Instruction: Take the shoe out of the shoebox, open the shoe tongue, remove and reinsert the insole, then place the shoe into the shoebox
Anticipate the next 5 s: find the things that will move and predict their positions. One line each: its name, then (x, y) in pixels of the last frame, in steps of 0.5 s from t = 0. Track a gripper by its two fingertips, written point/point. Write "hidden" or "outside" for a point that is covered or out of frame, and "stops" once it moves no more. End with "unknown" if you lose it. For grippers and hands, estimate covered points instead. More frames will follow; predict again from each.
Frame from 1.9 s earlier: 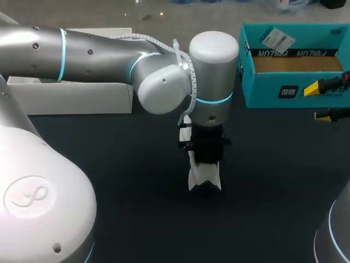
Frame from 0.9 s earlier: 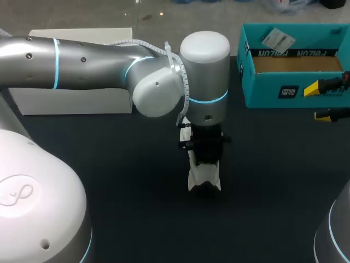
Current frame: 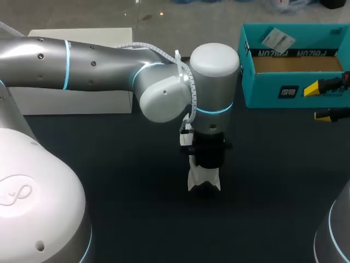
robot's left gripper: (205, 169)/(204, 169) (205, 169)/(205, 169) (204, 168)/(203, 168) (197, 147)/(197, 147) (199, 147)/(199, 147) (209, 148)/(189, 148) (209, 131)/(182, 132) (204, 109)/(185, 111) (192, 130)/(192, 130) (191, 132)/(190, 132) (198, 133)/(198, 133)

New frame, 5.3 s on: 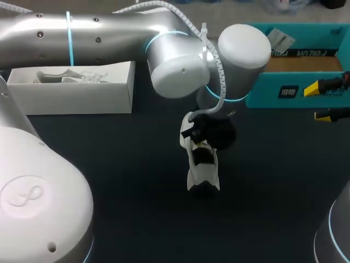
white sneaker with black logo: (200, 153) (200, 153) (200, 153) (200, 153) (200, 153) (200, 153) (199, 149) (197, 136) (194, 124) (187, 113) (173, 103)
robot's left gripper: (197, 144)/(197, 144) (194, 138)/(194, 138) (192, 150)/(192, 150) (205, 153)/(205, 154) (212, 159)/(210, 179) (207, 166)/(206, 192) (205, 172)/(205, 196) (206, 184)/(206, 190) (207, 170)/(208, 175) (207, 143)/(208, 148) (204, 135)/(206, 141)

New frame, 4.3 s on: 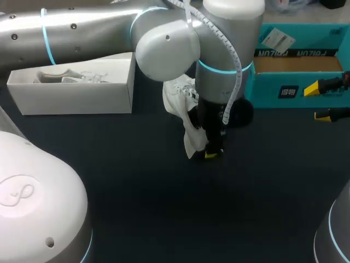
white sneaker with black logo: (192, 117) (179, 107) (165, 97) (144, 87) (95, 79) (59, 66) (54, 60) (47, 54) (27, 36) (26, 28) (39, 25)
robot's left gripper: (207, 151)/(209, 156) (203, 136)/(205, 141) (204, 134)/(206, 139) (154, 120)/(155, 125) (100, 108)/(100, 112) (58, 82)/(58, 86) (53, 75)/(53, 79) (48, 72)/(48, 75) (18, 58)/(17, 61) (20, 46)/(19, 49) (26, 41)/(24, 44)

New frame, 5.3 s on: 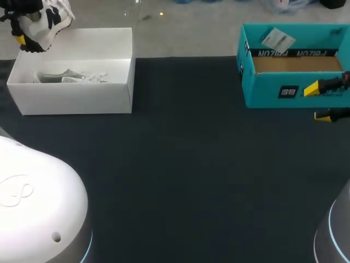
white sneaker with black logo: (45, 25) (47, 20) (52, 20) (51, 29) (56, 33) (69, 43) (76, 53) (81, 61) (85, 65) stops
robot's left gripper: (26, 41)/(23, 43) (19, 34)/(15, 36) (15, 32)/(9, 33) (11, 37)/(6, 37) (16, 33)/(10, 33) (32, 45)/(27, 44) (41, 54)/(36, 53) (47, 63)/(43, 63) (52, 68)/(47, 67) (55, 55)/(34, 53) (51, 41)/(27, 42)

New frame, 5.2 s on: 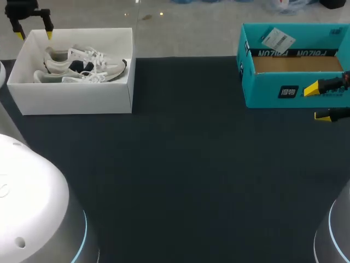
white sneaker with black logo: (75, 87) (75, 87) (75, 87) (75, 87) (75, 87) (75, 87) (75, 87) (76, 86) (77, 82) (76, 65) (72, 50)
robot's left gripper: (49, 38)/(25, 39) (48, 40)/(23, 40) (51, 61)/(35, 61) (47, 68)/(24, 67) (41, 73)/(30, 72) (39, 75)/(28, 74) (43, 81)/(33, 81) (46, 91)/(35, 91) (42, 88)/(37, 88) (37, 68)/(33, 67) (30, 50)/(25, 50)

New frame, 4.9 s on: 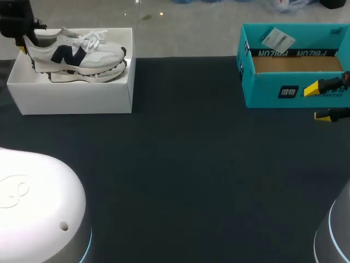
white sneaker with black logo: (74, 53) (65, 37) (64, 36) (64, 36) (84, 33) (106, 51) (132, 64) (157, 74) (167, 78) (175, 92) (183, 110)
robot's left gripper: (32, 53)/(27, 53) (19, 38)/(13, 38) (18, 37)/(13, 36) (18, 37)/(13, 36) (37, 37)/(31, 36) (54, 54)/(48, 53) (81, 66)/(75, 66) (111, 76)/(105, 76) (113, 75)/(107, 75) (118, 88)/(113, 88) (126, 106)/(120, 105)

